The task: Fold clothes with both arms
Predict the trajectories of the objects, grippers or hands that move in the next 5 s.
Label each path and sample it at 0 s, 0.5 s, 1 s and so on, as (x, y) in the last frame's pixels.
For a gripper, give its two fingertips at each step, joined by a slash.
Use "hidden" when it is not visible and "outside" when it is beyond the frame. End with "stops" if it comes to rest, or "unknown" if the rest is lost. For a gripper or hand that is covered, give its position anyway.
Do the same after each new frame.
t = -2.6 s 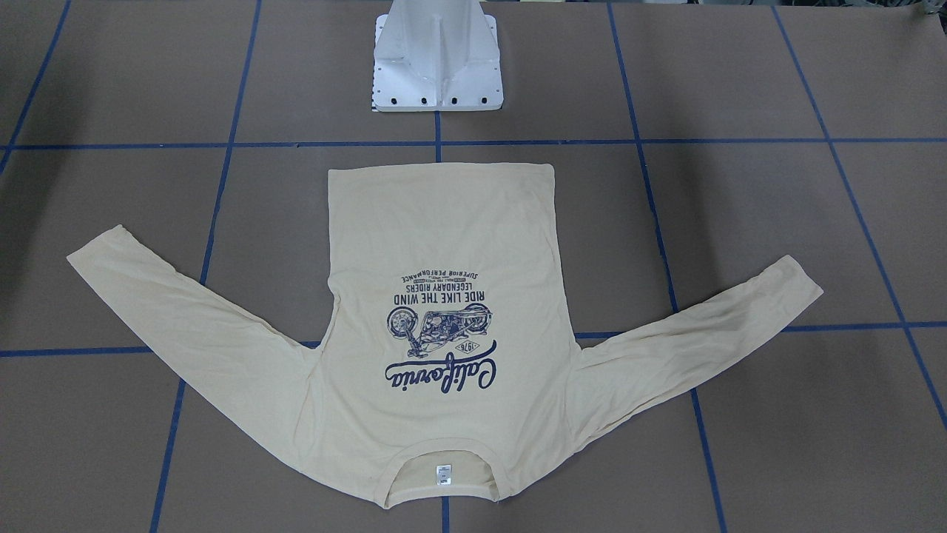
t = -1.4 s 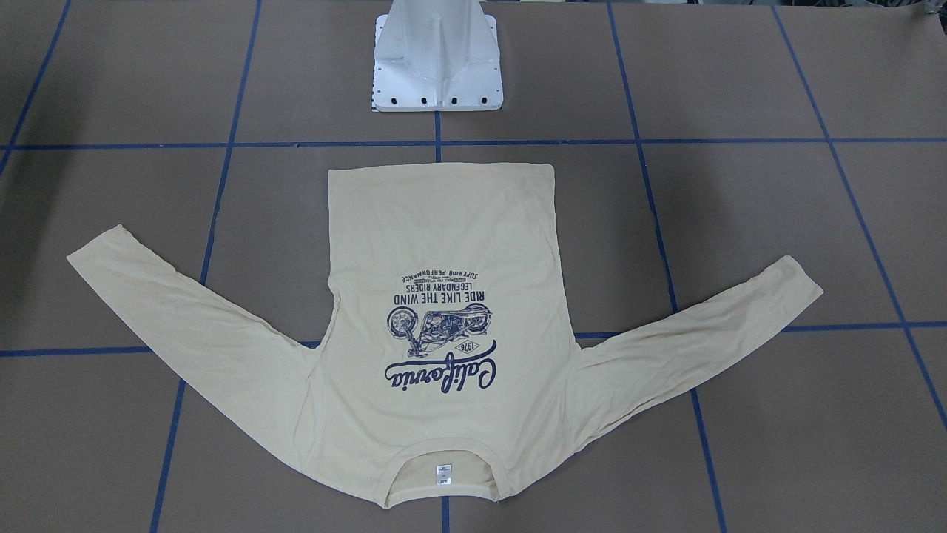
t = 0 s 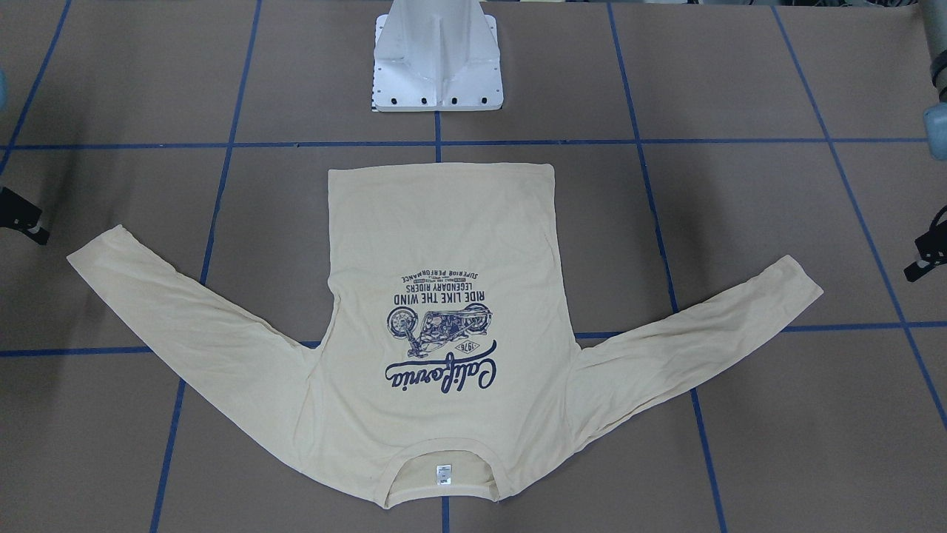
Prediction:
cream long-sleeve printed shirt: (442, 341) (442, 341) (442, 341) (442, 341) (442, 341) (444, 341) (447, 342) (451, 344) (458, 344) (465, 345) (471, 345)
robot's right gripper: (44, 242)/outside (107, 243)/(55, 248) (119, 246)/(68, 249) (119, 248)/(69, 251) (110, 251)/(85, 253) (104, 250)/(103, 250) (110, 266)/(109, 266) (168, 291)/(167, 291) (270, 303)/(269, 304) (401, 303)/(399, 304) (470, 320)/(468, 321)

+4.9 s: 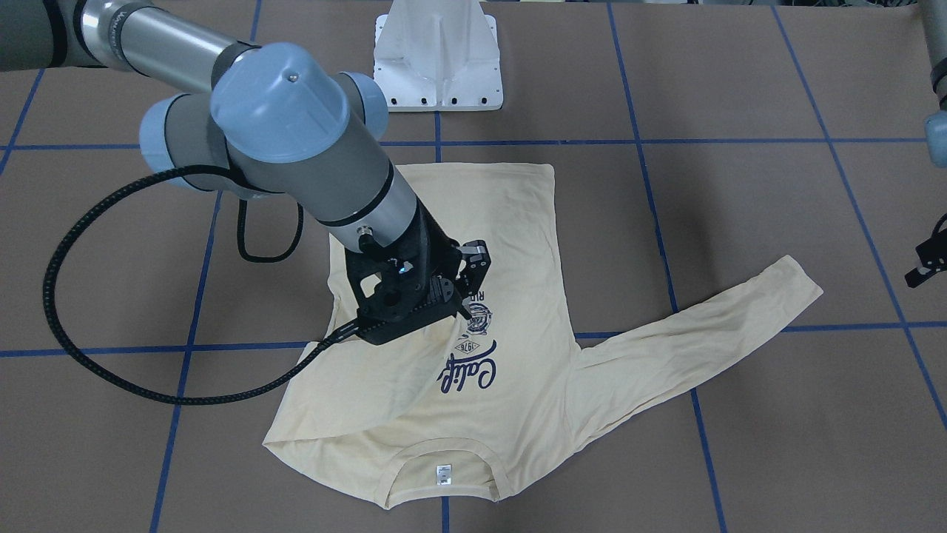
robot's left gripper: outside/(910, 284) outside/(910, 284) outside/(910, 286) outside/(912, 295) outside/(912, 299) outside/(895, 318) (879, 322)/(825, 322) (846, 283)/(798, 288) (839, 277)/(794, 282) (829, 276)/(787, 281) (821, 281)/(789, 284)
robot's right gripper: (465, 314)/(463, 315) (473, 331)/(471, 331) (508, 340)/(507, 340) (561, 342)/(532, 351) (585, 332)/(522, 348) (564, 332)/(498, 342) (463, 316)/(395, 317) (313, 274)/(243, 279) (255, 254)/(186, 261) stops

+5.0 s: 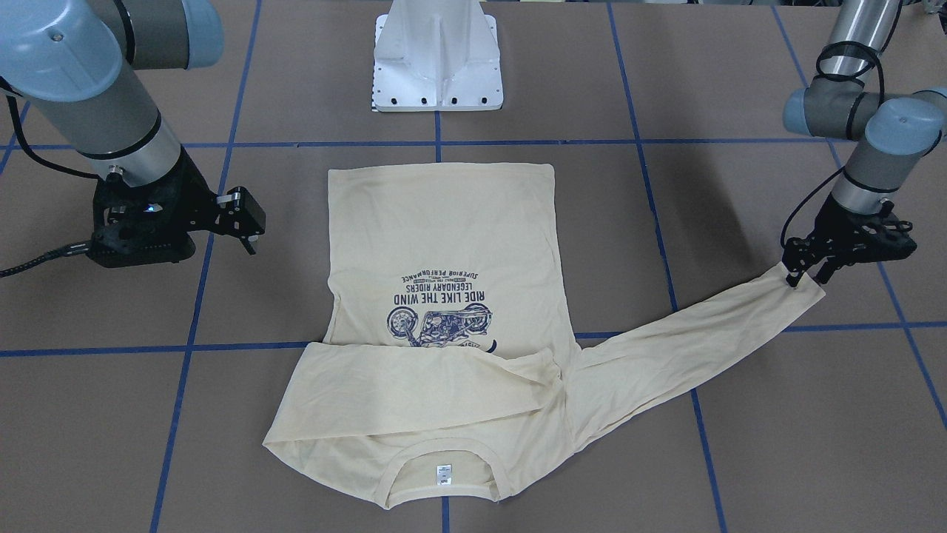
cream long-sleeve printed shirt: (472, 345) (472, 345) (472, 345) (464, 345) (456, 345) (449, 345) (441, 343) stops
robot's left gripper: (821, 281)/(789, 284) (806, 284)/(795, 285) (789, 279)/(788, 280) (753, 278)/(752, 278) (678, 313)/(677, 313) (543, 282)/(542, 282) (433, 274)/(432, 274) (406, 316)/(405, 316) (385, 343)/(384, 343) (354, 316)/(332, 312) (374, 320)/(322, 304)
robot's right gripper: (252, 250)/(182, 258) (250, 249)/(180, 257) (242, 249)/(171, 256) (206, 239)/(134, 243) (149, 226)/(74, 229) (125, 219)/(50, 220) (123, 218)/(48, 219) (125, 219)/(50, 220) (126, 221)/(51, 222) (127, 224)/(53, 224) (135, 223)/(61, 224)

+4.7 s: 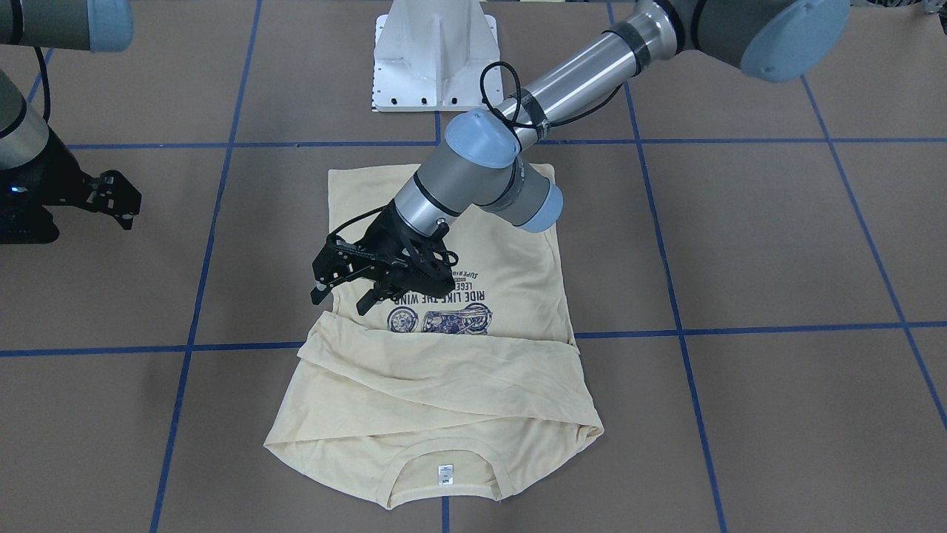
robot's left gripper: (355, 312)/(318, 302) (395, 323)/(343, 307) (495, 291)/(447, 278) (579, 240)/(533, 230) (596, 217)/(553, 209) (592, 212)/(549, 202) (586, 203)/(543, 191) stops
robot's right gripper: (128, 224)/(54, 225) (154, 218)/(81, 222) (246, 210)/(183, 216) (302, 193)/(246, 197) (345, 178)/(295, 181) (359, 179)/(312, 181) (356, 178)/(310, 179) (355, 175)/(313, 175) (348, 173)/(322, 173) (340, 171)/(327, 171) (335, 170)/(334, 170)

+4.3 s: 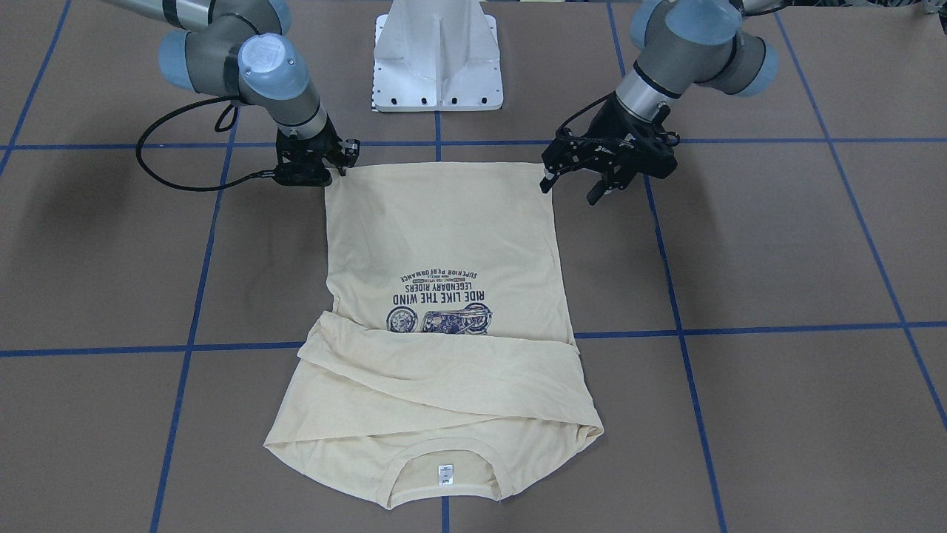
robot's left gripper: (587, 203)/(544, 191) (588, 203)/(544, 192) (587, 203)/(544, 192) (573, 191)/(530, 185) (559, 173)/(517, 173) (556, 170)/(517, 172) (555, 172)/(520, 173) (554, 171)/(522, 173) (554, 171)/(524, 173) (547, 173)/(529, 174) (535, 169)/(534, 169)
robot's right gripper: (343, 173)/(324, 172) (335, 170)/(334, 170) (336, 169)/(335, 169) (343, 160)/(343, 160) stops

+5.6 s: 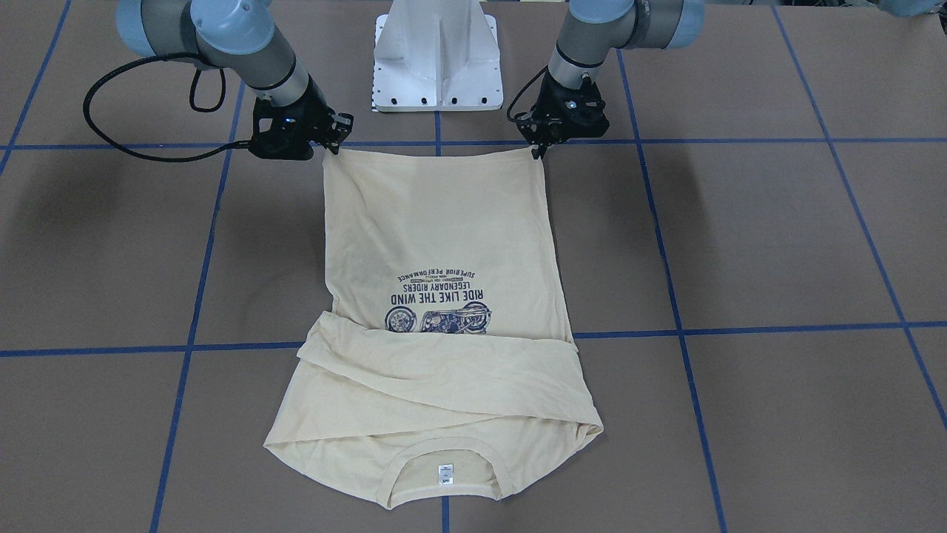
cream long-sleeve printed shirt: (438, 335) (435, 291) (433, 262) (432, 274) (432, 288) (431, 306) (434, 320) stops
robot's left gripper: (537, 157)/(536, 157) (535, 127)/(534, 127) (533, 100)/(532, 100) (530, 119)/(529, 119) (578, 161)/(576, 161) (589, 220)/(587, 220) (584, 282)/(583, 282) (569, 340)/(568, 340) (569, 380)/(568, 380) stops
robot's right gripper: (336, 150)/(335, 150) (346, 109)/(346, 109) (350, 78)/(350, 78) (334, 118)/(334, 118) (312, 183)/(312, 182) (285, 245)/(284, 244) (293, 322)/(292, 322) (299, 358)/(298, 358) (314, 365)/(313, 365) (314, 371)/(314, 371) (316, 374)/(314, 373)

